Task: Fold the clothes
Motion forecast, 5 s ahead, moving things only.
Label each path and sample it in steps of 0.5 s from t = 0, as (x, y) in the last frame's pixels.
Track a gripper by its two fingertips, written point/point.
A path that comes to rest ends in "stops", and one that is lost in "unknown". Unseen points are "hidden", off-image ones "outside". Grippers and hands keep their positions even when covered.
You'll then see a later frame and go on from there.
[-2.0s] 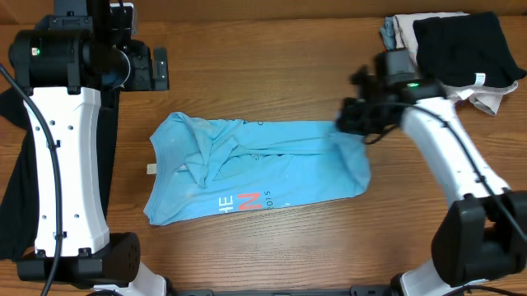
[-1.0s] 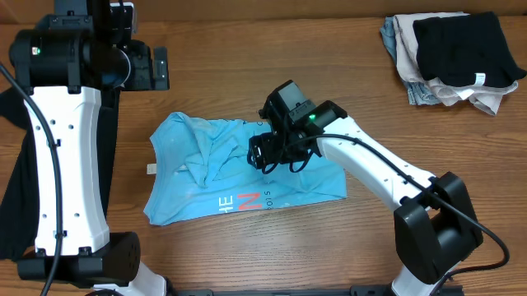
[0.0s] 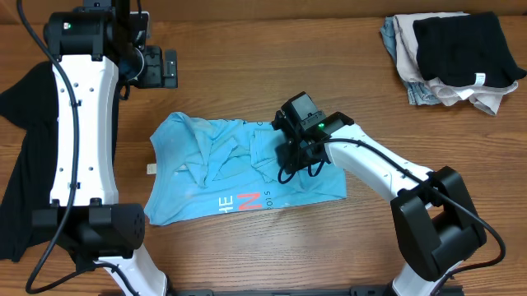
robot's left gripper: (127, 82)/(173, 78) (127, 83)/(174, 79) (129, 85)/(175, 82) (131, 114)/(178, 111) (133, 151)/(173, 145) (149, 163)/(184, 160) (156, 169)/(190, 166) (174, 160)/(200, 157) (189, 159)/(209, 156) (211, 165)/(212, 165) (190, 152)/(191, 151)
robot's right gripper: (281, 164)/(291, 160) (277, 188)/(278, 188) (254, 205)/(271, 196) (290, 163)/(311, 161) (303, 160)/(329, 159) (304, 161)/(330, 159) (304, 161)/(331, 159) (303, 160)/(330, 158) (300, 154)/(328, 152) (302, 154)/(326, 152) (306, 145)/(306, 145)

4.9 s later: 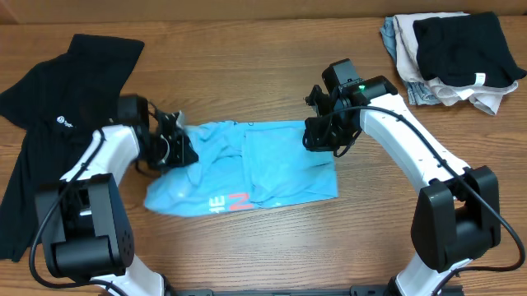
light blue printed T-shirt: (247, 167) (256, 165) (265, 162) (274, 161) (280, 162) (280, 162) (280, 159) stops
robot's left gripper: (194, 159)/(195, 159) (191, 137)/(192, 137) (250, 145)/(251, 145) (279, 135)/(282, 136) (309, 127)/(341, 141) (265, 110)/(301, 113) (149, 78)/(186, 62) (137, 81)/(174, 64) (136, 81)/(173, 65) stops
robot's right gripper: (308, 148)/(308, 148) (304, 157)/(304, 157) (316, 136)/(316, 136) (351, 116)/(352, 116) (352, 117)/(352, 117) (347, 114)/(349, 115) (251, 136)/(272, 127) (233, 166)/(253, 158) (248, 154)/(248, 154) (284, 156)/(284, 156) (321, 191)/(321, 191)

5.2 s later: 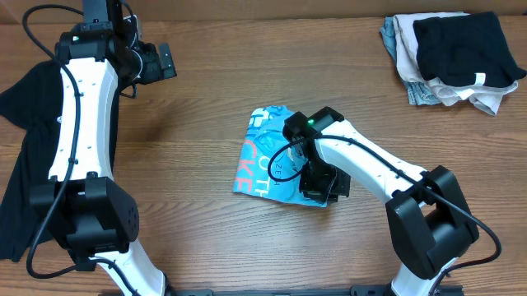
light blue printed T-shirt: (281, 156) (282, 158) (282, 158) (282, 158) (282, 158) (284, 156) (286, 154) (284, 154) (282, 154) (259, 150) (271, 125)
robot's right gripper: (326, 203)/(329, 203) (287, 152)/(311, 151) (267, 158)/(286, 147) (266, 159)/(279, 149) (281, 148)/(281, 148) (314, 114)/(315, 114) (333, 129)/(364, 134) (309, 142)/(342, 152) (291, 144)/(315, 156) (267, 148)/(267, 148) (278, 117)/(279, 117)

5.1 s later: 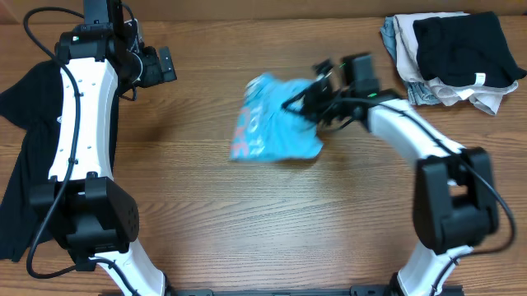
light blue printed T-shirt: (276, 119) (346, 48) (440, 23) (461, 33) (459, 41) stops
robot's right gripper: (286, 105)/(287, 106) (364, 23)/(364, 23) outside (483, 30)/(482, 35) (468, 61)/(471, 88) (516, 43)/outside (445, 79)/(485, 91) (417, 100)/(458, 104) (375, 94)/(423, 85) (372, 140)/(420, 128) (364, 168)/(408, 158)

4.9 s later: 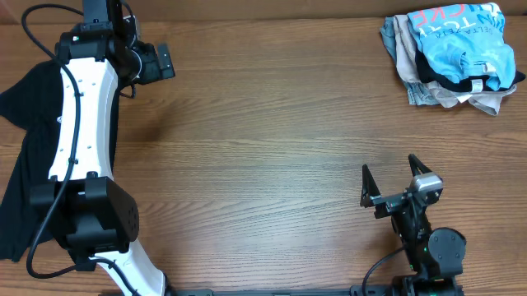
robot's left gripper: (131, 82)/(170, 69) (131, 82)/(170, 69) (131, 82)/(170, 69) (131, 82)/(170, 69) (144, 74)/(185, 63) (140, 76)/(189, 76) (144, 151)/(190, 155) (142, 170)/(186, 171) (143, 174)/(187, 175) stops

